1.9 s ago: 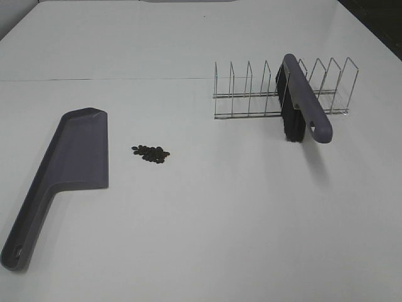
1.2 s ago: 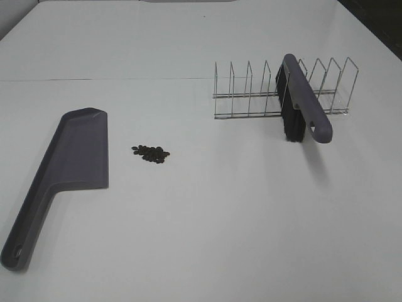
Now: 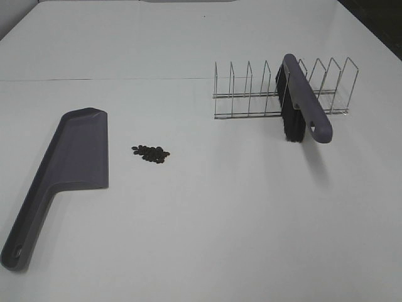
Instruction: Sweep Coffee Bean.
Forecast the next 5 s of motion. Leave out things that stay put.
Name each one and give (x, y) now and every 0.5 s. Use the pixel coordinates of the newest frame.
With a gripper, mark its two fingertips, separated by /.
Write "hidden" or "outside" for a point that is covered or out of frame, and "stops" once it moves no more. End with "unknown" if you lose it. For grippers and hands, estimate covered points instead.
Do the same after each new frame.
left gripper: outside outside outside outside outside outside outside outside (43, 167)/(0, 180) (57, 204)/(0, 217) (66, 213)/(3, 226)

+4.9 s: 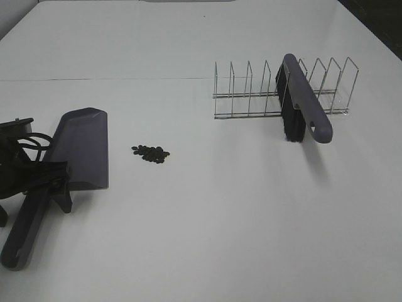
dark gray dustpan: (63, 172) (63, 172) (60, 172) (56, 171) (55, 168) (55, 164) stops
left gripper: (68, 213)/(3, 226) (55, 216)/(10, 223) (43, 218)/(14, 220) (34, 218)/(11, 216) (26, 212)/(4, 209) (21, 207)/(1, 203) (18, 206)/(0, 202) stops
right gripper: outside outside outside outside outside outside (399, 78)/(401, 87) (366, 57)/(399, 65) (321, 40)/(373, 47) (295, 49)/(341, 53) (285, 70)/(328, 73)

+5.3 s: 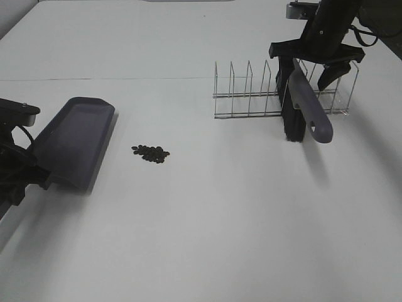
dark gray dustpan: (53, 164) (53, 164) (53, 164) (53, 164) (51, 165) (49, 164) (50, 163) (70, 163) (76, 164) stops
gray hand brush with black bristles: (301, 102) (301, 102) (303, 102) (306, 97) (313, 69) (310, 69) (300, 84) (277, 117) (261, 131) (224, 145) (183, 152)
left gripper: (16, 206)/(0, 201) (16, 206)/(0, 201) (16, 206)/(0, 201) (16, 206)/(0, 201) (13, 205)/(0, 200) (9, 203)/(0, 197) (8, 199)/(2, 193) (29, 199)/(13, 192) (36, 199)/(19, 192) stops
right gripper: (281, 87)/(321, 91) (286, 94)/(318, 96) (291, 99)/(313, 98) (293, 93)/(313, 92) (298, 66)/(321, 63) (288, 68)/(314, 62) (271, 85)/(299, 77) (248, 120)/(270, 112) (237, 138)/(256, 129) (203, 149)/(220, 140) (163, 153)/(181, 145)

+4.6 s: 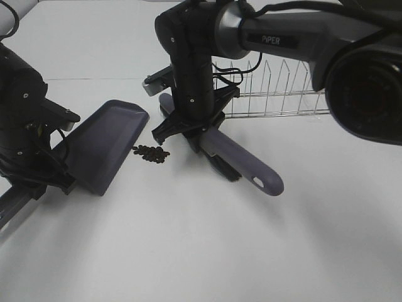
dark gray dustpan: (76, 164) (76, 166) (77, 168) (79, 170) (80, 171) (78, 172) (77, 173) (76, 176) (75, 177) (75, 178) (73, 180)
gray hand brush with black bristles: (217, 147) (175, 154) (137, 159) (129, 154) (127, 137) (158, 129) (189, 120) (186, 146) (160, 168) (129, 162) (144, 133)
pile of coffee beans: (151, 154) hidden hidden hidden (103, 163) (101, 163) (98, 163) (97, 165) (93, 167) (85, 171) (83, 174)
left gripper: (36, 199)/(19, 192) (39, 201)/(21, 194) (41, 204)/(23, 196) (45, 206)/(27, 198) (46, 206)/(28, 199) (41, 208)/(23, 200) (37, 209)/(19, 200) (35, 212)/(17, 204) (35, 215)/(17, 206) (34, 215)/(16, 207) (30, 218)/(13, 209)
right gripper: (196, 151)/(212, 142) (155, 153)/(173, 145) (117, 155)/(137, 148) (106, 151)/(127, 143) (107, 141)/(127, 131) (138, 132)/(158, 123) (169, 123)/(188, 114) (165, 146)/(185, 138) (138, 165)/(159, 158) (109, 156)/(131, 148) (125, 131)/(148, 123)

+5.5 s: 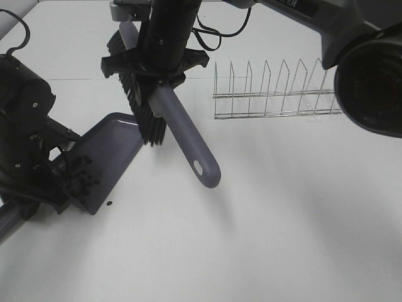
dark gray dustpan: (70, 182) (68, 188) (66, 193) (66, 194) (66, 194) (66, 194) (66, 194) (61, 189) (70, 170) stops
gray hand brush with black bristles: (158, 106) (157, 146) (157, 186) (121, 181) (116, 129) (117, 127) (120, 133) (135, 107) (229, 120) (318, 120) (336, 126)
pile of coffee beans: (81, 178) (79, 184) (77, 189) (75, 191) (75, 190) (75, 190) (75, 190) (70, 181) (80, 165) (82, 164) (83, 164)
left gripper: (27, 220)/(9, 211) (24, 226)/(6, 217) (21, 233)/(3, 223) (21, 233)/(3, 224) (21, 233)/(3, 224) (21, 234)/(3, 224) (21, 234)/(3, 225) (24, 234)/(3, 227) (46, 216)/(24, 213) (51, 215)/(28, 212) (51, 215)/(28, 212)
right gripper: (141, 107)/(164, 99) (137, 144)/(161, 135) (134, 181)/(158, 171) (101, 173)/(127, 165) (98, 133)/(124, 124) (99, 132)/(125, 124) (100, 137)/(126, 130) (112, 106)/(140, 96) (201, 118)/(228, 107) (287, 123)/(314, 115) (311, 127)/(337, 122)

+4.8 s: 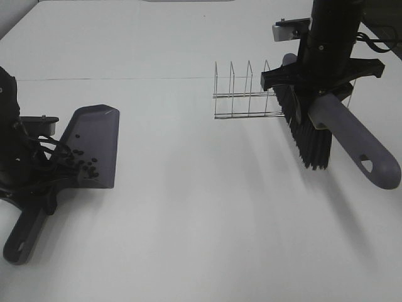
gray hand brush with black bristles: (329, 122) (345, 133) (334, 154) (320, 133) (309, 120) (306, 113) (303, 110) (301, 106) (298, 106) (293, 115) (293, 115)
right gripper: (301, 123)/(328, 117) (322, 134)/(348, 129) (312, 152)/(336, 148) (300, 132)/(322, 129) (293, 118)/(313, 116) (290, 111)/(311, 109) (289, 107)/(310, 105) (288, 102)/(309, 100) (281, 94)/(309, 91) (272, 87)/(311, 83) (278, 83)/(317, 79)

